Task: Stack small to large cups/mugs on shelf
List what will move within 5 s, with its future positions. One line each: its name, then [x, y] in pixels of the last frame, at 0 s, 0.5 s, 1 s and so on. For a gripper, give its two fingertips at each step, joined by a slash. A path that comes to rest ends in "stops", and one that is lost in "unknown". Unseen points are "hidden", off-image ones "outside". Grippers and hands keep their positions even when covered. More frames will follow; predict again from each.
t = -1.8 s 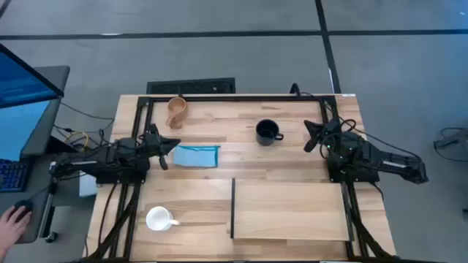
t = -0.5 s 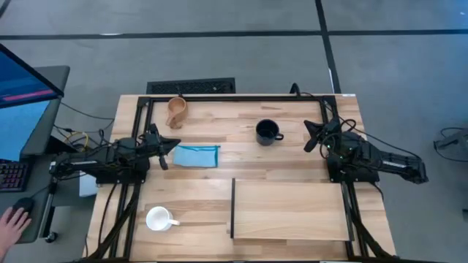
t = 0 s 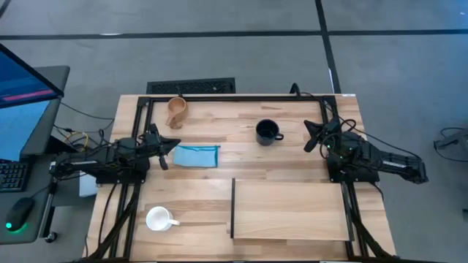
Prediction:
robot's left gripper: [181, 141]/[181, 141] [181, 141]/[181, 141] [181, 141]/[181, 141] [181, 141]/[181, 141] [181, 141]/[181, 141] [181, 141]/[181, 141] [181, 141]/[181, 141] [181, 140]/[181, 140] [181, 139]/[181, 139] [179, 136]/[179, 136] [178, 128]/[180, 130]

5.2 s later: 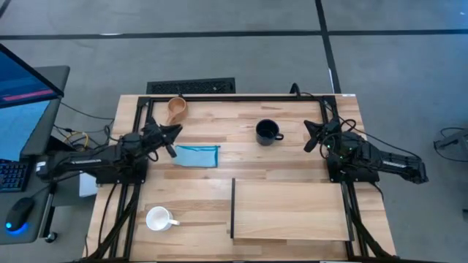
robot's left gripper: [182, 125]/[183, 127] [187, 118]/[188, 120] [192, 112]/[193, 115] [185, 109]/[187, 111] [178, 116]/[180, 120] [175, 117]/[181, 125] [176, 119]/[181, 127] [177, 115]/[181, 124] [176, 115]/[180, 123] [181, 104]/[185, 112] [182, 100]/[186, 108]

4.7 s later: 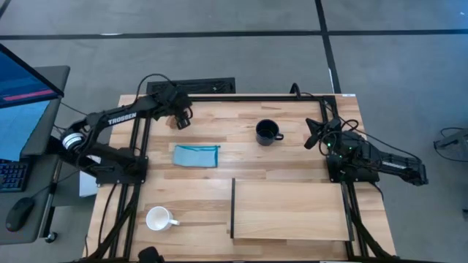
robot's left gripper: [183, 103]/[187, 111] [179, 104]/[183, 111] [178, 107]/[183, 114] [178, 109]/[182, 116] [178, 109]/[182, 116] [176, 113]/[179, 120] [177, 113]/[181, 121] [178, 109]/[182, 116] [177, 113]/[182, 119] [178, 115]/[182, 121] [182, 119]/[182, 120]

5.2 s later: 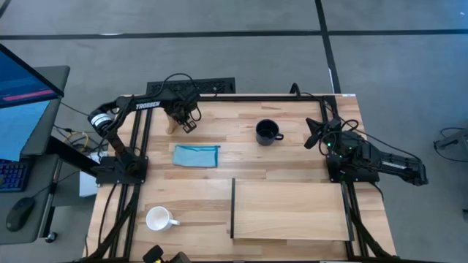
wooden cup with handle: [175, 115] [180, 112] [192, 110] [223, 134] [239, 155] [249, 176] [258, 192] [257, 198] [254, 201] stops
robot's left gripper: [182, 120]/[183, 120] [187, 116]/[188, 117] [202, 115]/[202, 115] [229, 135]/[230, 135] [253, 159]/[253, 159] [262, 174]/[263, 175] [264, 191]/[265, 192] [262, 198]/[263, 199] [261, 201]/[261, 202] [262, 205]/[263, 206] [263, 206]/[265, 208]

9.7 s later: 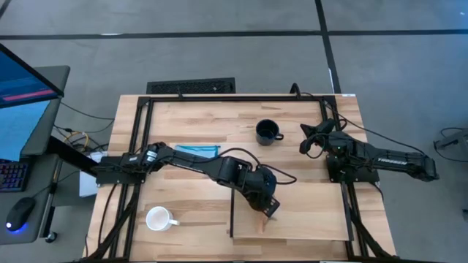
robot's left gripper: [265, 201]/[268, 205] [266, 203]/[268, 205] [265, 205]/[268, 209] [264, 205]/[268, 209] [265, 208]/[266, 209] [264, 212]/[264, 212] [264, 210]/[264, 210] [261, 201]/[261, 201] [257, 175]/[257, 175] [236, 154]/[236, 154] [223, 148]/[223, 148]

